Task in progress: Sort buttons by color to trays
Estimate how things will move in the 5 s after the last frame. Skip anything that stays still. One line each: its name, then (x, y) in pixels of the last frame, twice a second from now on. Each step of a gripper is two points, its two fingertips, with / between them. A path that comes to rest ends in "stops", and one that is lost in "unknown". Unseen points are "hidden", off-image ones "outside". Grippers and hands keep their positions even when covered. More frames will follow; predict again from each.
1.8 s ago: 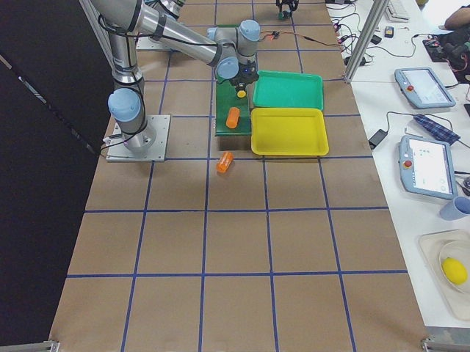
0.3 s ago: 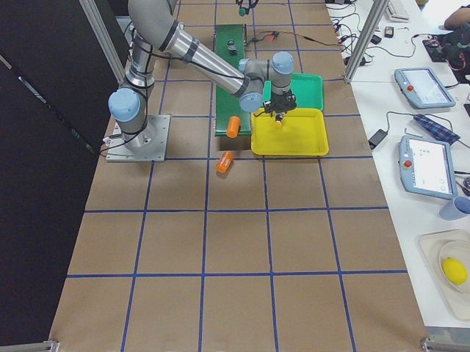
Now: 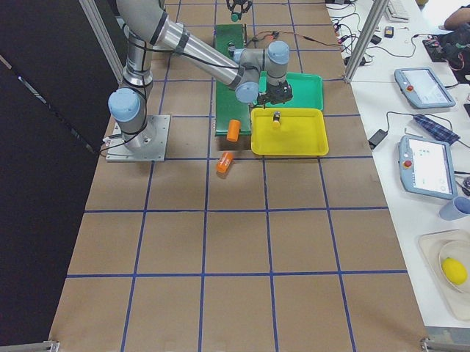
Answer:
yellow push button: hidden hidden (232, 87) (233, 90) (233, 93) (236, 94) (241, 95) (250, 101) (265, 116) (280, 131) (282, 133)
green push button: (231, 50) hidden hidden hidden hidden hidden hidden hidden hidden (233, 68) (233, 71)
green push button: (235, 16) hidden hidden hidden hidden hidden hidden hidden hidden (232, 49) hidden
orange cylinder: (234, 131) (233, 139) (232, 144) stops
robot's left gripper: (234, 20)/(241, 22) (229, 28)/(236, 30) (230, 34)/(237, 35) (231, 27)/(246, 27) (244, 3)/(261, 3) outside outside/(256, 1) outside/(253, 0) outside outside outside
robot's right gripper: (283, 104)/(265, 109) (261, 87)/(242, 91) (246, 83)/(227, 84) (243, 84)/(224, 84) (243, 88)/(225, 88) (243, 91)/(226, 91) (240, 94)/(233, 94) (252, 95)/(246, 96) (273, 114)/(267, 115) (284, 126)/(277, 129) (288, 114)/(270, 121)

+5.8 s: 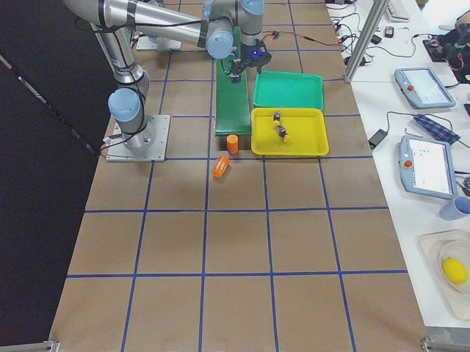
green push button: (234, 76) (234, 79) (234, 82) (234, 84) (234, 86) (234, 89) (235, 90) (236, 91) (248, 92) (262, 93) (272, 93)
robot's right gripper: (259, 75)/(240, 81) (252, 75)/(234, 80) (246, 79)/(228, 84) (245, 80)/(227, 84) (245, 85)/(228, 89) (246, 88)/(229, 92) (245, 91)/(228, 95) (240, 94)/(232, 95) (244, 92)/(236, 94) (267, 90)/(259, 93) (280, 87)/(266, 93)

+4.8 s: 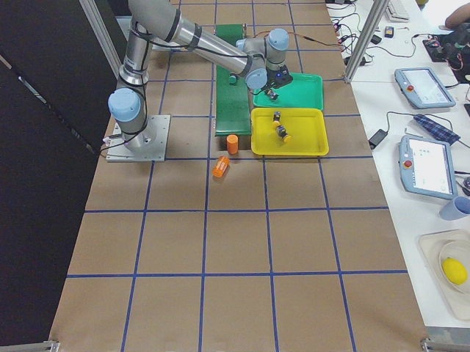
green push button: (233, 78) (233, 81) (233, 83) (233, 86) (234, 88) (234, 89) (235, 91) (243, 87) (251, 86) (257, 90) (262, 95)
robot's right gripper: (277, 90)/(268, 93) (278, 80)/(261, 87) (252, 73)/(234, 77) (241, 80)/(223, 82) (241, 84)/(223, 85) (239, 89)/(221, 89) (236, 90)/(227, 91) (246, 85)/(237, 86) (262, 81)/(253, 84) (276, 84)/(268, 87) (281, 81)/(267, 87)

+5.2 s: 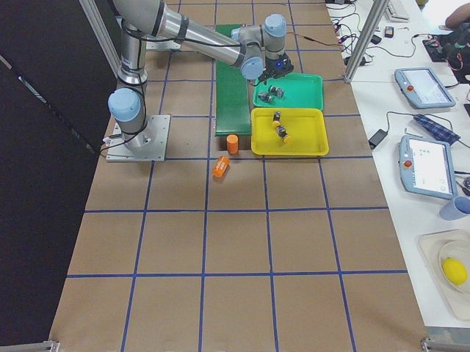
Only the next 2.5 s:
robot's right gripper: (283, 77)/(266, 85) (269, 65)/(255, 77) (245, 57)/(238, 71) (237, 61)/(235, 75) (234, 58)/(232, 72) (232, 57)/(231, 72)

